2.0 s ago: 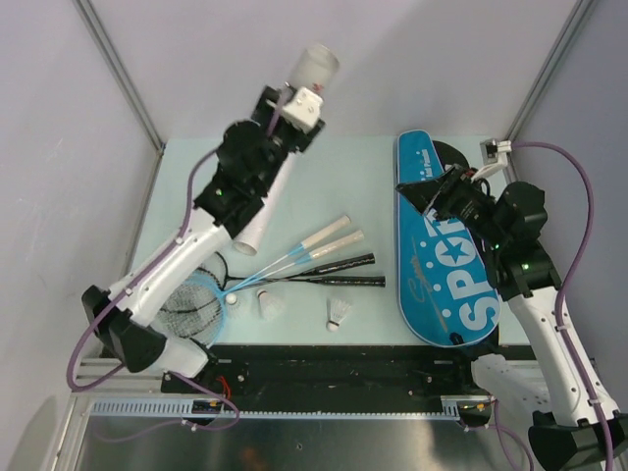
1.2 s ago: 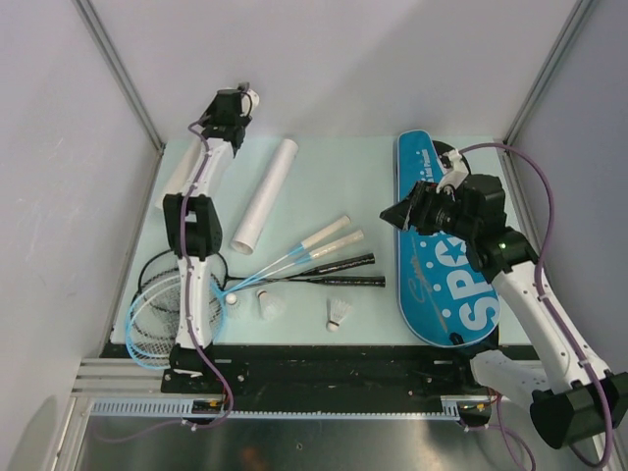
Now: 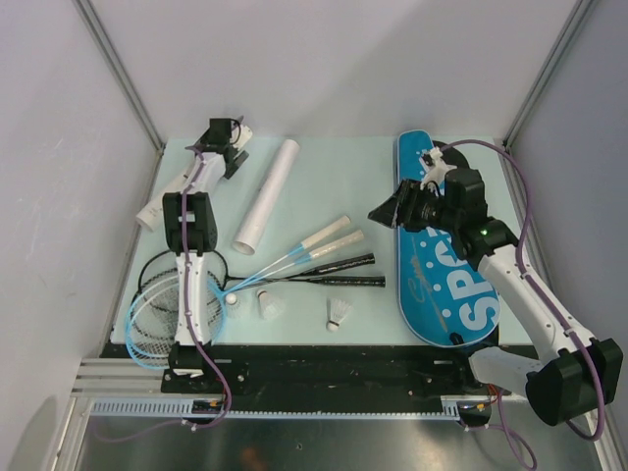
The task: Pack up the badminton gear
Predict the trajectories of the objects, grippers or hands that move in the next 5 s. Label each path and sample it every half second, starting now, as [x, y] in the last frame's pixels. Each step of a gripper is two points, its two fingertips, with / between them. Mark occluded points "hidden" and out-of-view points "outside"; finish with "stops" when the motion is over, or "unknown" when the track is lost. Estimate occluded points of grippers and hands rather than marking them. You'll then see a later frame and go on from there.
white shuttlecock tube: [267, 196] [267, 196] [267, 196] [268, 197] [273, 198] [296, 153] [315, 147] [333, 156] [348, 165] [348, 172] [347, 176]
clear tube lid: [292, 143] [292, 143] [292, 143] hidden [303, 145] [298, 79] [301, 72] [308, 89] [313, 106] [305, 125] [302, 133]
robot's left gripper: [201, 153]/[223, 171] [205, 126]/[233, 141] [256, 139]/[283, 148] [273, 171]/[298, 179] [280, 173]/[297, 180] [290, 121]/[309, 126] [309, 139]/[324, 141] [322, 142]/[339, 146] [287, 133]/[314, 144] [295, 136]/[311, 144] [302, 143]/[310, 147]
robot's right gripper: [370, 214]/[384, 216] [363, 219]/[377, 220] [364, 220]/[379, 219] [366, 225]/[381, 224] [363, 222]/[377, 222] [343, 190]/[362, 193] [333, 172]/[351, 156] [318, 178]/[334, 161] [335, 178]/[347, 159] [333, 186]/[342, 166] [334, 189]/[343, 169]

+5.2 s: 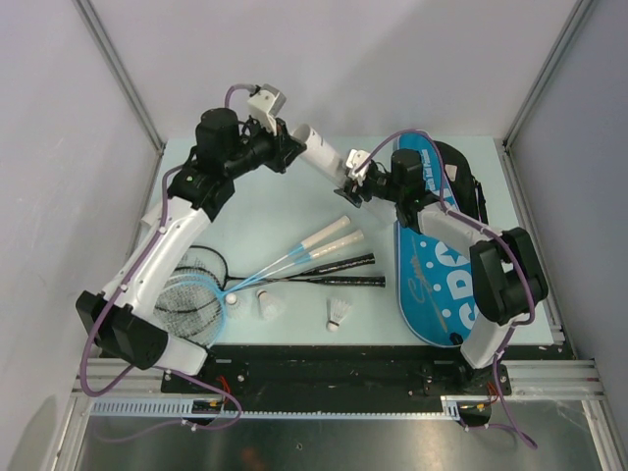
white shuttlecock tube: [347, 177] [348, 183] [350, 185] [349, 186] [351, 185] [356, 183] [361, 183] [367, 183] [372, 183] stops
clear tube lid: [301, 134] [304, 152] [307, 155] [307, 159] [294, 159] [283, 175] [276, 210] [274, 220] stops
white shuttlecock: [337, 314] [337, 314] [337, 314] [337, 314] [337, 314] [337, 314] [337, 314] [337, 314] [337, 314] [336, 315] [335, 297]
robot's left gripper: [304, 144]/[306, 146] [316, 162]/[316, 162] [319, 163]/[319, 163] [319, 166]/[319, 166] [299, 160]/[299, 160] [287, 171]/[287, 171] [285, 206]/[285, 206] [270, 225]/[292, 225] [337, 280]/[344, 302] [346, 297]/[348, 315] [344, 303]/[344, 303]
robot's right gripper: [335, 189]/[343, 169] [324, 194]/[340, 165] [316, 181]/[330, 151] [308, 176]/[319, 153] [315, 174]/[328, 151] [329, 170]/[345, 149] [333, 168]/[350, 148] [336, 169]/[352, 148] [351, 170]/[366, 148] stops

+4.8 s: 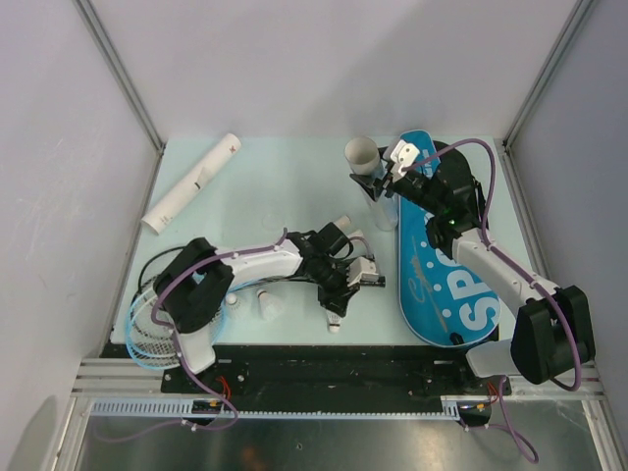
white shuttlecock tube: [374, 184] [372, 186] [369, 187] [369, 188] [368, 186] [368, 185] [368, 185] [367, 186] [365, 189] [363, 192] [360, 195]
white shuttlecock: [335, 316] [339, 247] [346, 168] [350, 164] [349, 160] [349, 159] [349, 159] [348, 160] [345, 166] [340, 171] [334, 177]
white shuttlecock: [269, 304] [269, 304] [269, 304] [269, 304] [269, 304] [269, 304] hidden hidden [301, 208] [310, 198] [308, 190]
robot's left gripper: [344, 311]/[345, 315] [305, 209]/[305, 209] [343, 151]/[343, 151] [355, 151]/[355, 151] [312, 145]/[347, 167] [263, 272]/[291, 280] [264, 303]/[283, 312] [267, 296]/[267, 296] [281, 213]/[281, 213] [314, 188]/[314, 188] [308, 184]/[308, 184]
robot's right gripper: [353, 172]/[367, 150] [344, 175]/[358, 153] [340, 177]/[354, 154] [340, 177]/[353, 155] [341, 176]/[355, 154] [343, 175]/[357, 153] [343, 175]/[357, 153] [343, 176]/[356, 153] [340, 182]/[352, 158] [335, 190]/[345, 165] [329, 197]/[338, 172]

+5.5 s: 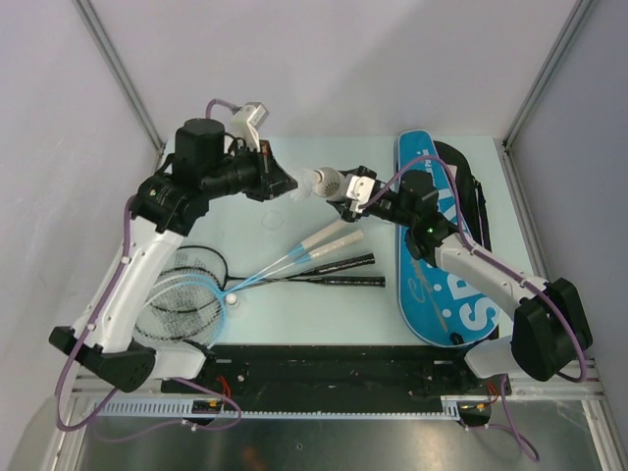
white shuttlecock: [305, 183] [314, 186] [321, 186] [325, 184] [327, 182] stops
white shuttlecock: [233, 302] [233, 302] [233, 302] hidden hidden [259, 299] [285, 314] [307, 329] hidden hidden hidden
robot's left gripper: [296, 183]/[296, 183] [308, 189]/[310, 190] [264, 185]/[293, 189] [229, 292]/[254, 284] [222, 299]/[242, 290] [246, 292]/[253, 289] [303, 298]/[316, 295] [287, 283]/[309, 286] [294, 322]/[315, 332] [320, 303]/[338, 320] [322, 306]/[339, 325]

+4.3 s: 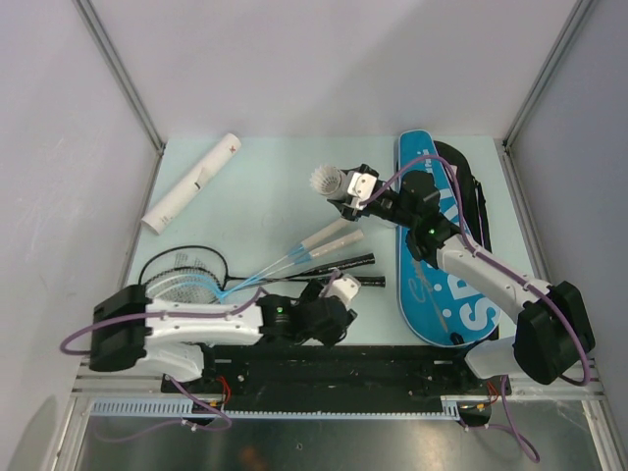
white shuttlecock: hidden hidden hidden [326, 321] hidden hidden hidden [307, 196] [314, 194] [320, 190] [326, 190]
robot's left gripper: [315, 307]/[337, 326] [322, 304]/[341, 324] [320, 309]/[323, 312] [285, 244]/[292, 247] [318, 304]/[341, 323] [321, 315]/[332, 324] [316, 284]/[316, 284] [312, 189]/[312, 189] [315, 192]/[315, 192] [315, 189]/[315, 189] [311, 182]/[332, 187]

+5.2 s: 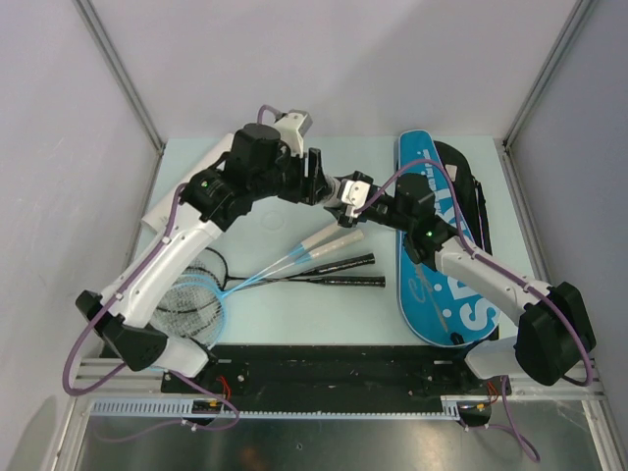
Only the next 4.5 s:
clear tube lid: [274, 221] [274, 221] [274, 221] [274, 221] [274, 221] [274, 221] [273, 221] [275, 217] [297, 179] [309, 185]
robot's left gripper: [307, 182]/[329, 187] [291, 185]/[318, 192] [316, 186]/[337, 191] [265, 180]/[300, 188] [272, 215]/[290, 216] [279, 225]/[291, 226] [280, 219]/[288, 219] [279, 223]/[279, 223] [295, 176]/[295, 176] [317, 194]/[317, 194]

